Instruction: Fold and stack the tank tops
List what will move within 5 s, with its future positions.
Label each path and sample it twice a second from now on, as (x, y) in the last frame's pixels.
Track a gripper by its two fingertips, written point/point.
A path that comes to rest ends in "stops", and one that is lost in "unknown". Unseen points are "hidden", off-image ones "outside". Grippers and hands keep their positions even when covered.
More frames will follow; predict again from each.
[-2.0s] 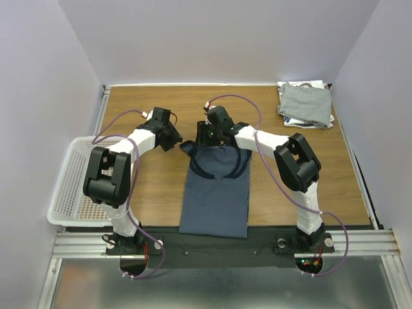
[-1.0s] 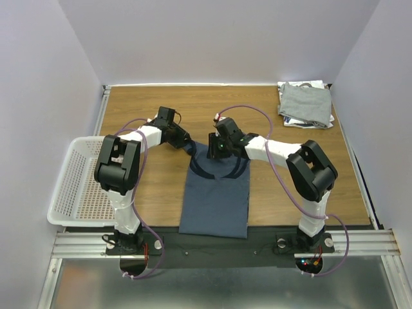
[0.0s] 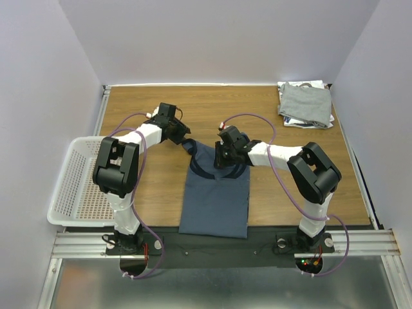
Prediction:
blue tank top: (216, 189) (216, 189) (215, 185) (214, 182) (215, 183) (215, 183) (217, 180) (223, 171) stops
robot's left gripper: (185, 139)/(190, 132) (187, 144)/(191, 137) (192, 134)/(192, 134) (196, 122)/(196, 122) (194, 144)/(194, 144) (190, 150)/(190, 150) (194, 137)/(194, 137) (196, 130)/(198, 129) (195, 120)/(200, 117) (193, 125)/(198, 123) (196, 123)/(201, 120)
robot's right gripper: (214, 166)/(218, 165) (214, 166)/(218, 165) (214, 165)/(218, 165) (223, 147)/(232, 147) (239, 125)/(250, 125) (241, 134)/(248, 134) (251, 129)/(251, 129) (254, 121)/(264, 123) (242, 122)/(251, 123) (221, 133)/(228, 133) (219, 127)/(231, 128)

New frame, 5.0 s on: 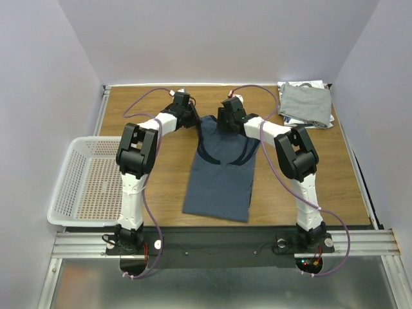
robot's left gripper: (196, 123)/(201, 120) (196, 121)/(201, 118) (197, 118)/(198, 118) (198, 110)/(199, 109) (203, 112)/(207, 109) (205, 114)/(211, 111) (205, 118)/(211, 115) (206, 117)/(215, 113) (207, 112)/(216, 107) (207, 115)/(215, 110) (208, 117)/(217, 112)
robot's right gripper: (219, 127)/(231, 128) (220, 125)/(232, 126) (214, 120)/(217, 121) (204, 122)/(208, 123) (205, 119)/(208, 121) (210, 119)/(214, 121) (224, 107)/(229, 109) (257, 121)/(263, 124) (255, 127)/(259, 129) (250, 123)/(250, 123) (245, 124)/(245, 124)

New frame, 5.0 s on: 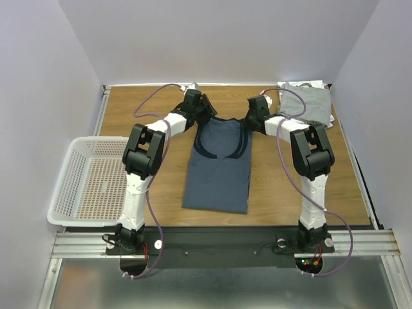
robot's left gripper: (208, 117)/(217, 112) (207, 119)/(219, 113) (207, 114)/(219, 108) (190, 131)/(203, 123) (179, 187)/(193, 179) (178, 207)/(190, 199) (178, 210)/(189, 203) (183, 206)/(185, 205) (186, 205)/(186, 205) (190, 206)/(190, 206) (198, 200)/(198, 200)
robot's right gripper: (245, 124)/(245, 124) (243, 123)/(245, 124) (242, 122)/(244, 123) (241, 119)/(246, 121) (245, 179)/(251, 181) (248, 212)/(254, 214) (244, 213)/(250, 215) (242, 210)/(247, 212) (241, 213)/(247, 216) (246, 210)/(246, 210) (241, 189)/(241, 189)

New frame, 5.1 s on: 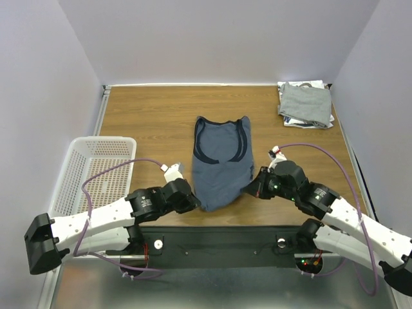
blue tank top: (223, 163) (222, 161) (222, 158) (221, 146) (220, 135) (217, 152) (214, 169) (216, 174) (221, 170) (226, 166) (228, 165)
robot's left gripper: (199, 202)/(199, 202) (211, 209)/(211, 209) (197, 168)/(197, 168) (192, 131)/(192, 131) (207, 105)/(207, 105) (210, 107)/(210, 107) (197, 148)/(197, 148) (194, 159)/(194, 159) (191, 142)/(191, 142) (205, 138)/(210, 135) (197, 117)/(201, 114)
robot's right gripper: (243, 191)/(243, 191) (248, 195)/(248, 195) (245, 165)/(245, 165) (251, 134)/(251, 134) (250, 124)/(250, 124) (252, 119)/(252, 119) (236, 149)/(236, 149) (244, 160)/(244, 160) (251, 155)/(251, 155) (260, 156)/(265, 159) (257, 143)/(265, 147)

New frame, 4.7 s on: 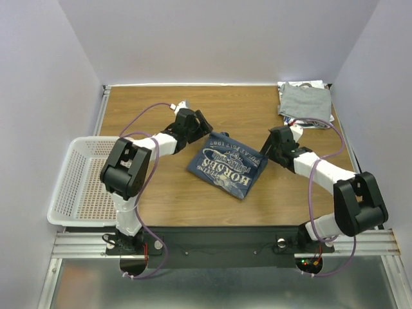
blue tank top: (228, 165) (228, 165) (228, 164) (229, 164) (229, 161) (229, 150) (229, 141) (225, 139) stops
robot's left gripper: (200, 134)/(212, 127) (208, 136)/(208, 136) (208, 158)/(208, 158) (207, 155)/(208, 154) (200, 155)/(201, 154) (205, 157)/(205, 157) (226, 176)/(229, 175) (206, 123)/(210, 122) (198, 134)/(199, 134) (197, 139)/(198, 139) (199, 143)/(201, 142)
robot's right gripper: (264, 150)/(278, 157) (242, 144)/(246, 145) (261, 156)/(264, 157) (249, 136)/(253, 137) (221, 141)/(224, 142) (211, 130)/(214, 131) (203, 123)/(215, 124) (241, 129)/(255, 136) (237, 151)/(251, 160) (236, 146)/(246, 156) (240, 146)/(241, 147)

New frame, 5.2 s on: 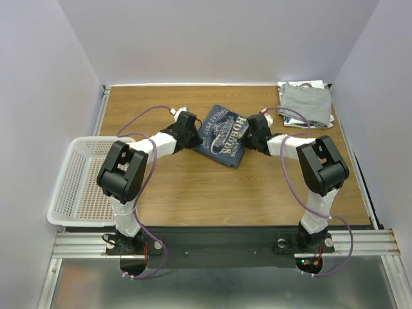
blue tank top: (223, 136) (239, 121) (256, 111) (264, 103) (272, 100) (279, 97) (287, 95) (303, 107) (306, 109) stops
robot's left gripper: (199, 143)/(202, 141) (196, 128)/(201, 127) (195, 133)/(200, 132) (196, 135)/(201, 135) (198, 137)/(202, 136) (198, 138)/(202, 137) (199, 139)/(203, 138) (200, 142)/(205, 141) (201, 142)/(205, 141) (193, 136)/(198, 135) (179, 145)/(184, 144)
robot's right gripper: (241, 140)/(242, 140) (258, 115)/(258, 115) (273, 94)/(274, 93) (278, 84)/(279, 83) (285, 80)/(286, 80) (292, 76)/(293, 75) (304, 74)/(305, 74) (318, 91)/(337, 87) (304, 88)/(326, 90) (222, 124)/(244, 123) (234, 145)/(256, 147)

